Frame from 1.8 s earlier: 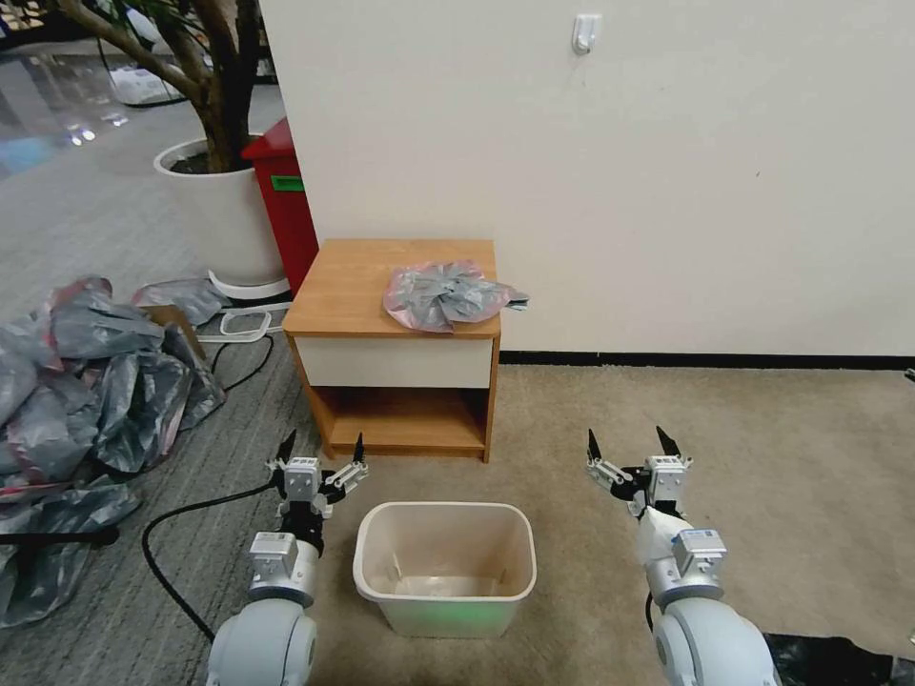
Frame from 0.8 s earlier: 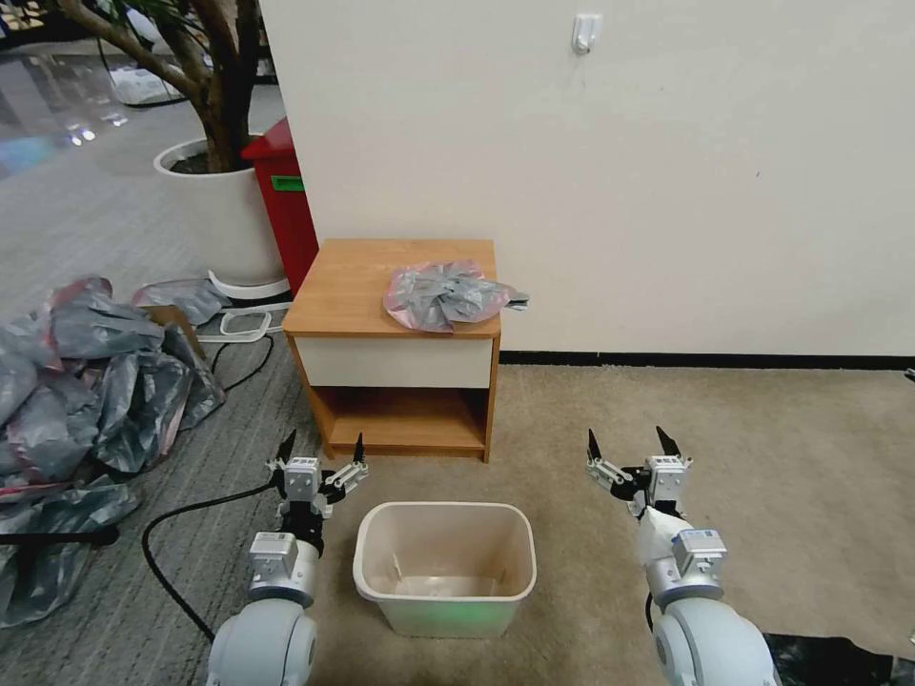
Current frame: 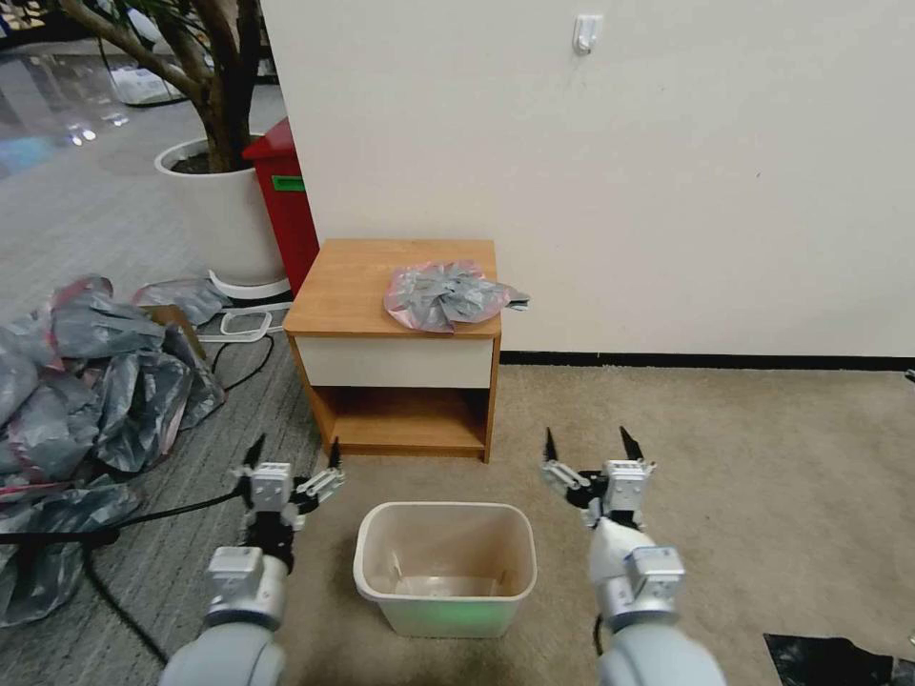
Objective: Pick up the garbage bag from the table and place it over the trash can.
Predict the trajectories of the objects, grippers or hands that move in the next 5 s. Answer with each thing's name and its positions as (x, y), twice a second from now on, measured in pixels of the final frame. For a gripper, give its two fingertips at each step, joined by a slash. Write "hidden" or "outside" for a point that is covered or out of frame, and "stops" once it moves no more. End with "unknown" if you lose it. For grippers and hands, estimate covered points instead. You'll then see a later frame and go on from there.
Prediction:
gray garbage bag with pink rim: (448, 296) (448, 296) (448, 296) (448, 296) (448, 296) (448, 296) (446, 297) (439, 332) (423, 422) (402, 524) (397, 549)
robot's left gripper: (273, 434)/(343, 437) (212, 434)/(300, 441) (205, 431)/(295, 438) (198, 432)/(289, 437) (191, 434)/(284, 439) (191, 436)/(284, 442) (191, 434)/(284, 440) (193, 432)/(286, 438) (200, 431)/(292, 439) stops
robot's right gripper: (626, 431)/(556, 432) (618, 434)/(546, 430) (602, 394)/(552, 374) (545, 341)/(529, 303) (532, 330)/(522, 290) (527, 313)/(522, 286) (517, 297)/(516, 294) (521, 308)/(521, 308) (497, 413)/(497, 413) (488, 469)/(488, 469) (484, 508)/(484, 507)

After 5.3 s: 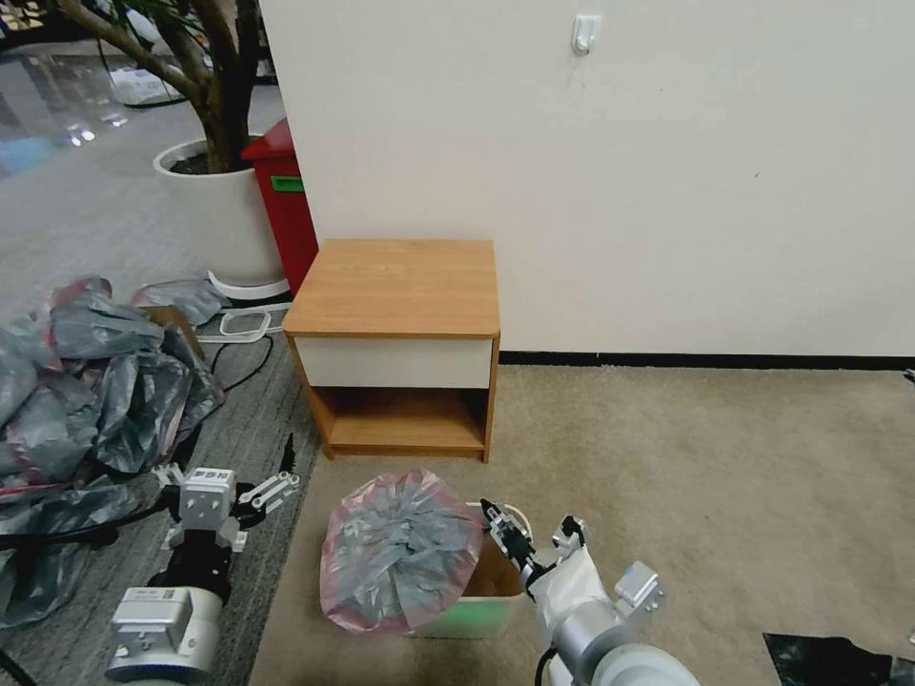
gray garbage bag with pink rim: (402, 550) (402, 555) (403, 559) (403, 563) (402, 563) (397, 563) (396, 562) (398, 563) (403, 565) (405, 556) (386, 505)
cream plastic trash can: (445, 569) (445, 569) (445, 569) (445, 569) (445, 569) (445, 569) (445, 569) (445, 569) (447, 569) (453, 556) (436, 502)
robot's left gripper: (203, 427)/(293, 434) (208, 426)/(297, 434) (268, 436)/(348, 453) (349, 489)/(418, 511) (358, 528)/(418, 546) (349, 534)/(380, 542) (334, 524)/(365, 530) (346, 528)/(377, 535) (360, 537)/(388, 542) (374, 528)/(381, 529) (356, 466)/(361, 467)
robot's right gripper: (494, 519)/(484, 505) (514, 534)/(485, 496) (534, 523)/(497, 481) (542, 524)/(503, 482) (541, 524)/(503, 482) (547, 526)/(509, 484) (547, 527)/(509, 485) (550, 525)/(511, 484) (554, 523)/(515, 482) (554, 514)/(514, 475) (519, 482)/(467, 465)

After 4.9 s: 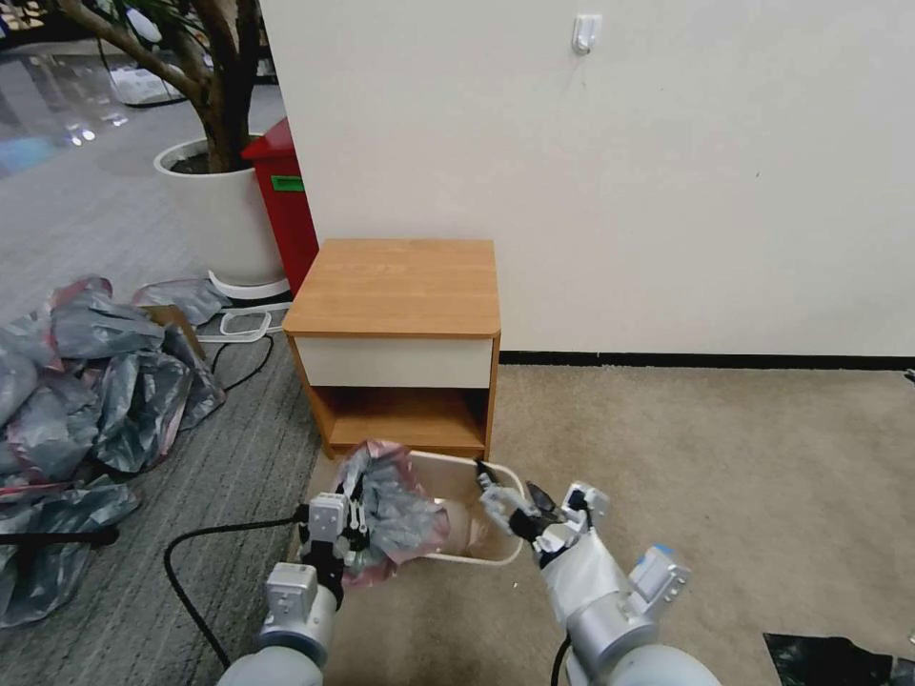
gray garbage bag with pink rim: (387, 510) (381, 482) (380, 475) (379, 475) (379, 475) (380, 484) (394, 474) (410, 460) (411, 459) (410, 458) (405, 454)
cream plastic trash can: (436, 506) (435, 484) (436, 482) (435, 480) (433, 479) (422, 479) (420, 477) (419, 476) (409, 465) (400, 456) (399, 456)
robot's left gripper: (357, 479)/(362, 479) (351, 435)/(357, 436) (357, 424)/(363, 426) (355, 424)/(362, 426) (354, 424)/(361, 426) (339, 439)/(345, 440) (337, 454)/(343, 454) (338, 458)/(344, 458) (320, 449)/(325, 448) (317, 449)/(322, 448) (313, 443)/(318, 442)
robot's right gripper: (533, 488)/(485, 463) (463, 487)/(407, 481) (454, 486)/(405, 463) (440, 476)/(410, 462) (421, 472)/(418, 471) (429, 464)/(428, 464) (467, 418)/(467, 418) (500, 389)/(500, 389) (513, 424)/(513, 424) (525, 418)/(525, 418) (534, 409)/(508, 407)

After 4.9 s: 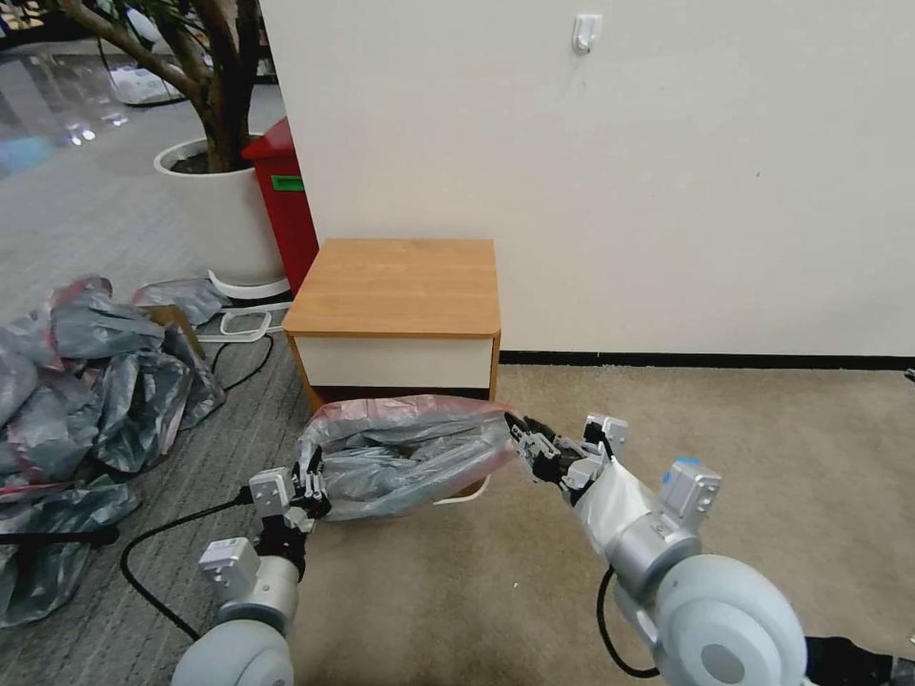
cream plastic trash can: (399, 456) (400, 456) (401, 457) (403, 457) (405, 458) (416, 463) (409, 456) (396, 445) (396, 446) (399, 449) (409, 450)
robot's left gripper: (314, 447)/(319, 446) (318, 421)/(324, 421) (325, 410)/(331, 411) (321, 412)/(327, 413) (322, 419)/(328, 419) (334, 424)/(340, 425) (332, 423)/(337, 423) (313, 430)/(318, 428) (311, 433)/(316, 432) (311, 438)/(315, 436) (322, 440)/(326, 438)
robot's right gripper: (528, 419)/(508, 416) (517, 372)/(467, 393) (514, 422)/(475, 441) (498, 427)/(486, 433) (492, 415)/(492, 415) (501, 397)/(501, 398) (511, 427)/(511, 427) (504, 443)/(504, 443) (535, 418)/(517, 417) (574, 450)/(543, 420) (552, 464)/(532, 421)

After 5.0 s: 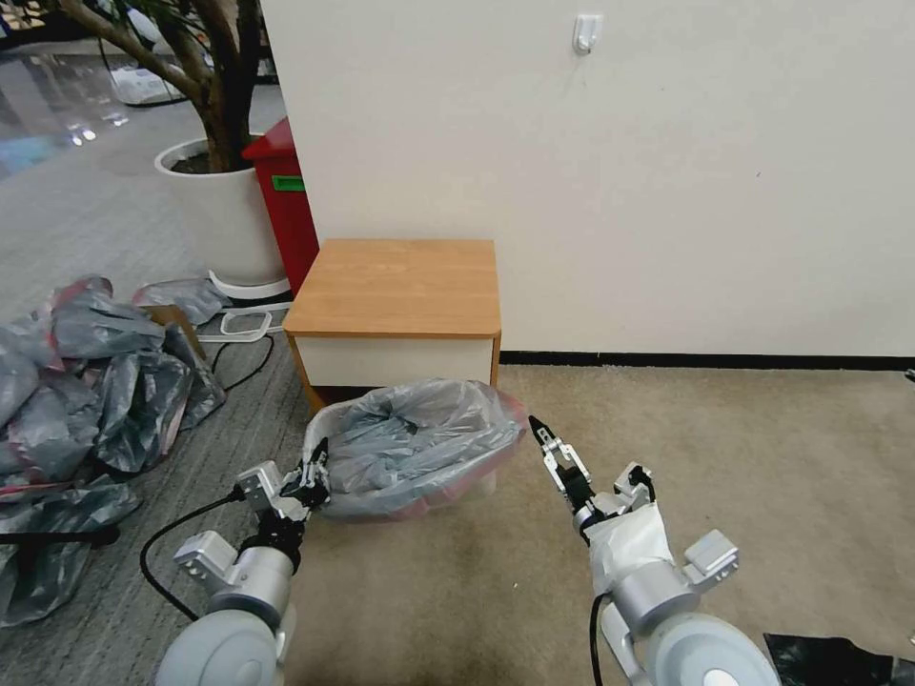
gray garbage bag with pink rim: (419, 449) (421, 449) (423, 450) (425, 451) (425, 454) (426, 456) (429, 459) (418, 461) (412, 468) (418, 469) (430, 469)
cream plastic trash can: (409, 450) (412, 451) (414, 452) (417, 453) (419, 454) (422, 456) (426, 462) (414, 464) (409, 468) (416, 468) (430, 467)
robot's left gripper: (322, 440)/(326, 438) (329, 441)/(333, 439) (333, 442)/(337, 440) (335, 442)/(339, 440) (338, 441)/(342, 439) (343, 443)/(346, 440) (351, 445)/(354, 443) (333, 452)/(337, 450) (328, 449)/(333, 448) (337, 437)/(342, 436) (346, 427)/(351, 427)
robot's right gripper: (552, 464)/(532, 421) (532, 449)/(519, 424) (520, 436)/(518, 433) (522, 446)/(522, 446) (528, 464)/(528, 464) (521, 456)/(521, 456) (524, 466)/(524, 466) (541, 458)/(527, 452) (541, 367)/(497, 373) (420, 440)/(409, 458) (417, 458)/(417, 458)

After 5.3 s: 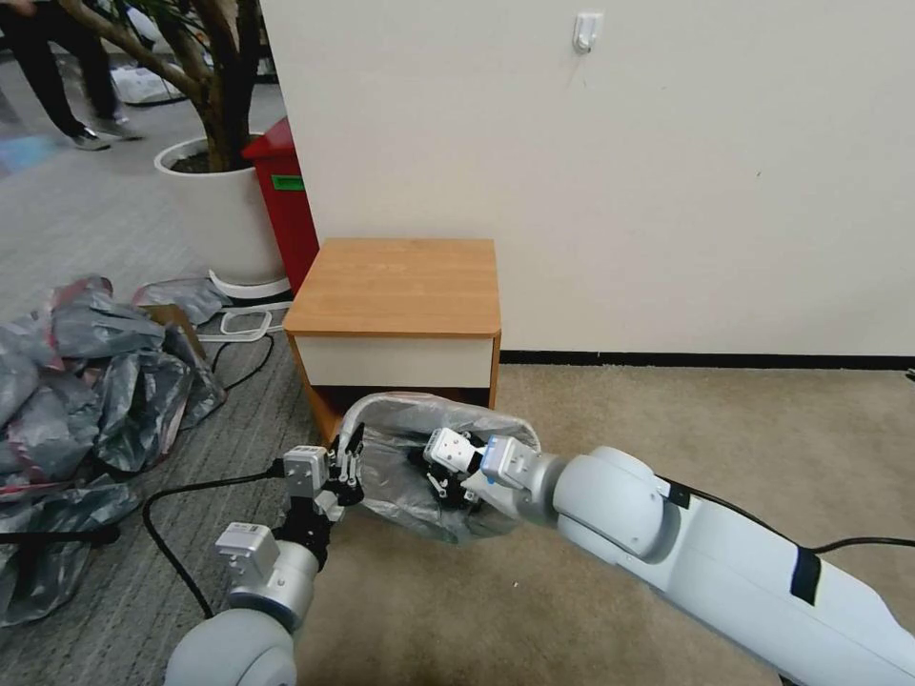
gray garbage bag with pink rim: (439, 469) (447, 471) (453, 471) (461, 471) (472, 473) (472, 473) (469, 473) (467, 482) (471, 507) (478, 535) (485, 554)
cream plastic trash can: (439, 467) (446, 470) (451, 471) (459, 471) (468, 473) (468, 473) (466, 473) (465, 483) (466, 515) (471, 548) (478, 567)
robot's left gripper: (357, 423)/(362, 423) (363, 423)/(368, 423) (368, 422)/(373, 423) (374, 419)/(379, 419) (384, 422)/(390, 422) (386, 424)/(391, 424) (380, 435)/(385, 435) (379, 449)/(384, 448) (379, 483)/(384, 481) (384, 509)/(389, 508) (391, 532)/(395, 531)
robot's right gripper: (411, 458)/(411, 458) (423, 459)/(423, 459) (431, 459)/(431, 460) (428, 459)/(428, 459) (426, 458)/(426, 458) (431, 461)/(431, 461) (416, 464)/(416, 464) (420, 459)/(420, 459) (453, 446)/(445, 455) (581, 423)/(534, 437) (649, 441)/(578, 447)

